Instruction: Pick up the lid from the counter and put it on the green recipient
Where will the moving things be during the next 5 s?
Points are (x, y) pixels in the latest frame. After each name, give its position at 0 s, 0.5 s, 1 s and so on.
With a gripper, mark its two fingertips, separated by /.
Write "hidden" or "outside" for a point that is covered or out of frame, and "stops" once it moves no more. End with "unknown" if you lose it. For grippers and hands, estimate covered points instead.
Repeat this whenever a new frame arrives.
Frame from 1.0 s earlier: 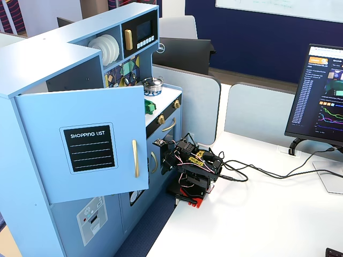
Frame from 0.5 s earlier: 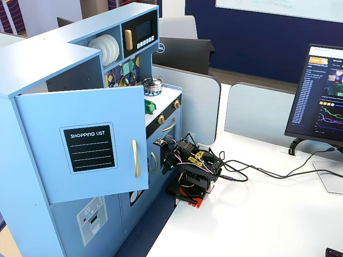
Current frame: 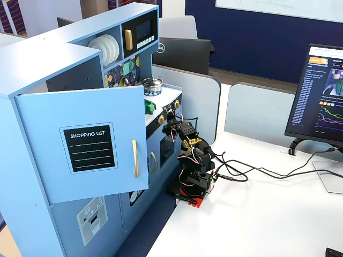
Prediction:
green pan with handle: (141, 104) (141, 104) (141, 104) (141, 104) (141, 104) (140, 104) (138, 97) (131, 90) (117, 93) hidden hidden
black robot gripper: (162, 132)/(163, 130) (154, 124)/(155, 122) (145, 116)/(147, 115) (141, 111)/(152, 108) (140, 110)/(150, 105) (140, 110)/(149, 106) (140, 103)/(143, 100) (134, 95)/(138, 92) (124, 97)/(128, 94) (123, 106)/(127, 103) (121, 111)/(125, 109)

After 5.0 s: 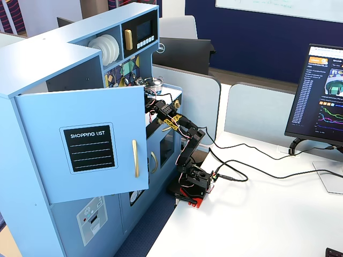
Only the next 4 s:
black robot gripper: (121, 111)/(125, 109) (121, 111)/(128, 107) (122, 111)/(130, 107) (124, 108)/(132, 103) (139, 119)/(145, 115) (153, 135)/(157, 132) (162, 167)/(163, 166) (162, 173)/(163, 172) (162, 173)/(163, 171)

